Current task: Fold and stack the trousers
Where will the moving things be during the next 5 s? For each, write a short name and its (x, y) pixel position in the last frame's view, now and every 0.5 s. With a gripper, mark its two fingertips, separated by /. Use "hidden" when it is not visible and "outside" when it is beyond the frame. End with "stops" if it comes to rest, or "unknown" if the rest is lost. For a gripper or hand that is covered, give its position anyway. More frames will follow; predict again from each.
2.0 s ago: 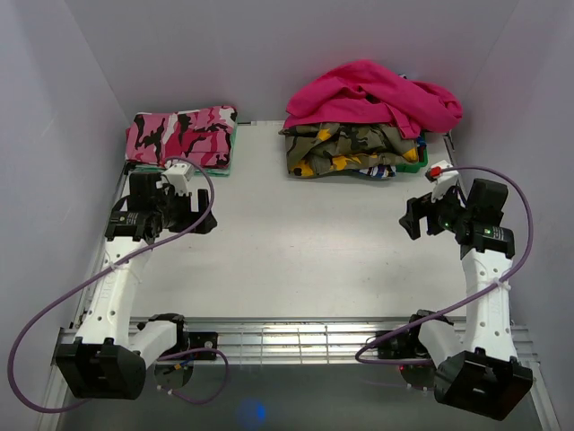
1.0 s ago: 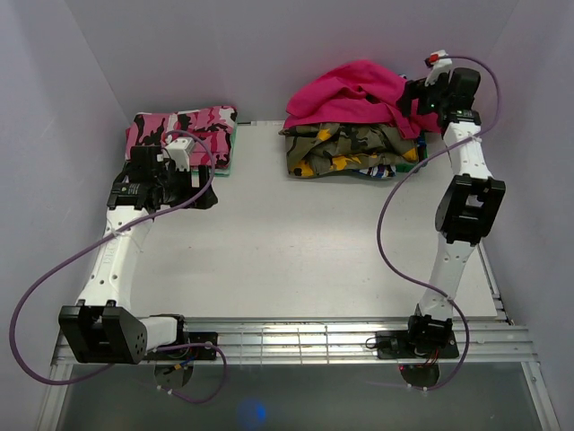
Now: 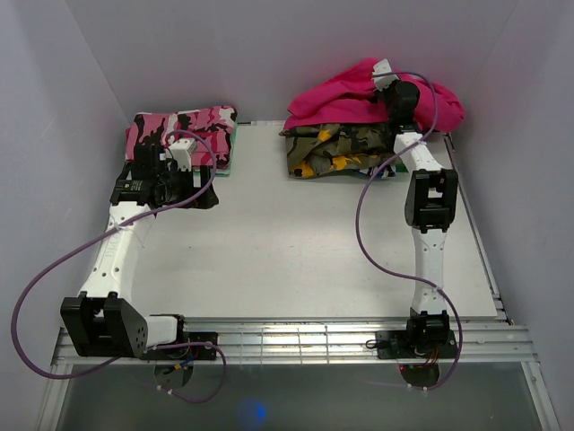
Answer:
plain pink trousers: (377, 99) (382, 93) (377, 88) (346, 197) (308, 224) (299, 227) (299, 227) (294, 224) (286, 216) (263, 198) (272, 218)
olive and yellow camouflage trousers: (348, 145) (348, 145) (348, 141) (355, 134) stops
robot's left gripper: (191, 199)/(217, 201) (184, 192)/(212, 193) (174, 172)/(200, 169) (183, 175)/(208, 178) (198, 190)/(218, 192) (202, 205)/(221, 208) (237, 233)/(253, 246) (238, 220)/(238, 220) (233, 206)/(233, 206) (197, 163)/(197, 163) (327, 273)/(324, 284)
robot's right gripper: (398, 83)/(401, 82) (414, 58)/(416, 57) (438, 2)/(440, 1) (365, 156)/(366, 156) (270, 215)/(278, 206) (316, 197)/(333, 177) (351, 260)/(368, 243) (367, 213)/(367, 213) (352, 243)/(363, 219) (329, 231)/(341, 212) (396, 198)/(416, 189)

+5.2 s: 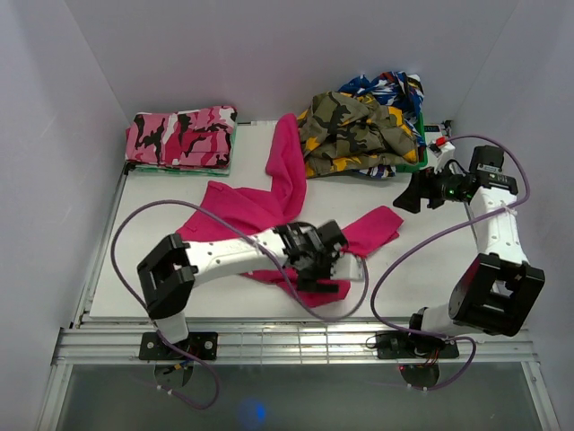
plain pink trousers: (284, 235) (284, 235) (284, 235) (283, 223) (278, 198) (276, 202) (275, 209) (256, 213) (242, 213) (234, 217) (241, 232)
robot's left gripper: (313, 257)/(310, 285) (183, 177)/(206, 185) (184, 220)/(205, 222) (193, 229)/(193, 229) (162, 184)/(162, 184) (143, 171)/(143, 171) (137, 206)/(137, 206) (122, 229)/(122, 229) (120, 231)/(120, 231) (121, 231)/(121, 231) (120, 221)/(120, 221)
robot's right gripper: (393, 202)/(412, 194) (341, 226)/(354, 210) (360, 255)/(364, 232) (387, 250)/(387, 250) (427, 201)/(427, 201) (444, 196)/(444, 196) (452, 199)/(452, 199) (380, 180)/(380, 180) (297, 137)/(297, 136) (247, 143)/(247, 143) (259, 198)/(259, 198)

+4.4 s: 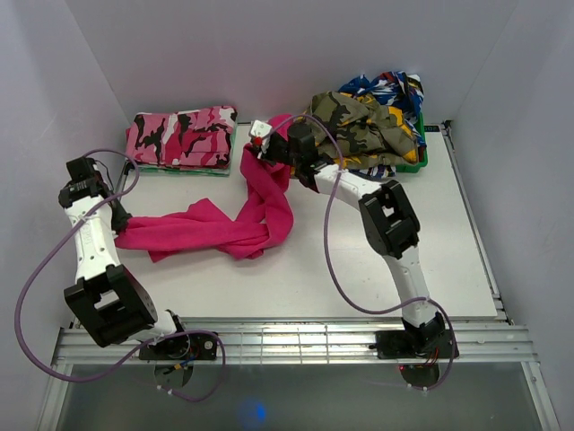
plain pink trousers: (232, 214) (239, 229) (247, 244) (281, 262) (285, 230) (298, 224) (300, 223) (300, 223) (300, 223) (295, 223) (293, 224)
robot's left gripper: (121, 231)/(121, 231) (121, 224)/(121, 224) (119, 212)/(119, 212) (128, 215)/(128, 215) (121, 194)/(121, 194) (134, 187)/(151, 174) (151, 235)/(169, 225) (166, 226)/(175, 216) (175, 219)/(175, 219) (168, 217)/(168, 217) (153, 221)/(153, 221)
robot's right gripper: (251, 147)/(251, 146) (254, 185)/(255, 185) (302, 251)/(302, 250) (351, 258)/(351, 258) (423, 194)/(424, 193) (414, 184)/(435, 171) (396, 249)/(410, 226) (380, 293)/(385, 268) (376, 303)/(376, 278) (367, 307)/(366, 280) (372, 276)/(372, 276)

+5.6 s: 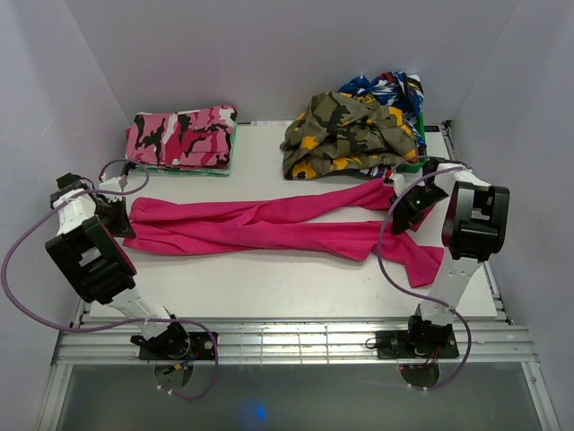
plain pink trousers: (293, 226) (293, 226) (291, 226) (292, 224) (295, 225) (292, 225) (292, 225) (292, 226) (294, 227) (292, 234) (285, 240)
robot's left gripper: (133, 236)/(133, 236) (129, 237)/(129, 237) (130, 238)/(130, 238) (132, 240)/(132, 240) (131, 240)/(131, 240) (132, 240)/(132, 240) (132, 240)/(132, 240) (132, 240)/(132, 240) (134, 240)/(134, 240) (139, 246)/(139, 246) (111, 256)/(133, 260)
robot's right gripper: (393, 233)/(394, 233) (428, 236)/(445, 217) (423, 299)/(425, 272) (434, 237)/(434, 236) (434, 241)/(438, 241) (450, 240)/(466, 221) (412, 267)/(414, 241) (414, 248)/(415, 243) (438, 245)/(438, 244) (438, 258)/(438, 258) (445, 253)/(462, 250)

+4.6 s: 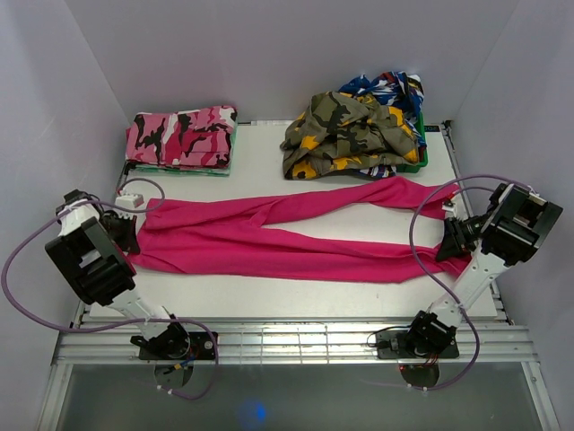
plain pink trousers: (289, 237) (283, 242) (283, 242) (285, 241) (285, 241) (285, 241) (281, 240) (276, 239) (271, 239) (268, 239) (273, 241)
robot's left gripper: (137, 251)/(137, 251) (107, 248)/(130, 252) (125, 249)/(146, 252) (135, 261)/(154, 261) (123, 258)/(141, 259) (116, 257)/(136, 258) (123, 256)/(144, 256) (145, 214)/(164, 219) (151, 219)/(169, 220) (156, 229)/(174, 230) (147, 233)/(167, 232)
robot's right gripper: (437, 261)/(439, 261) (451, 251)/(469, 246) (467, 280)/(479, 257) (449, 266)/(450, 264) (441, 231)/(441, 231) (442, 231)/(460, 224) (416, 275)/(422, 255) (406, 265)/(406, 265) (361, 215)/(359, 207) (413, 185)/(425, 177) (394, 203)/(411, 204)

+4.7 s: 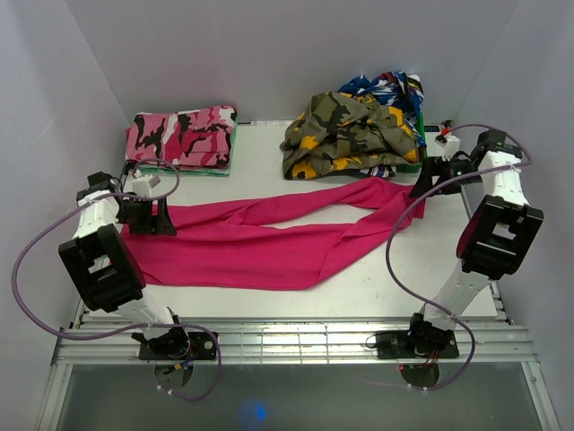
plain pink trousers: (268, 239) (278, 242) (288, 245) (290, 252) (285, 257) (282, 260) (282, 260) (280, 262) (280, 270) stops
robot's left gripper: (158, 232)/(176, 232) (132, 237)/(152, 234) (127, 262)/(146, 262) (122, 282)/(143, 286) (130, 228)/(152, 234) (229, 197)/(243, 202) (270, 208)/(274, 209) (262, 222)/(262, 222) (244, 267)/(244, 268) (250, 276)/(250, 277) (251, 280)/(251, 281)
robot's right gripper: (409, 195)/(427, 193) (398, 210)/(400, 210) (455, 258)/(456, 258) (454, 296)/(460, 295) (456, 219)/(474, 213) (418, 179)/(435, 178) (414, 181)/(419, 181) (417, 192)/(417, 192) (409, 258)/(409, 255) (426, 249)/(434, 221) (399, 220)/(408, 210)

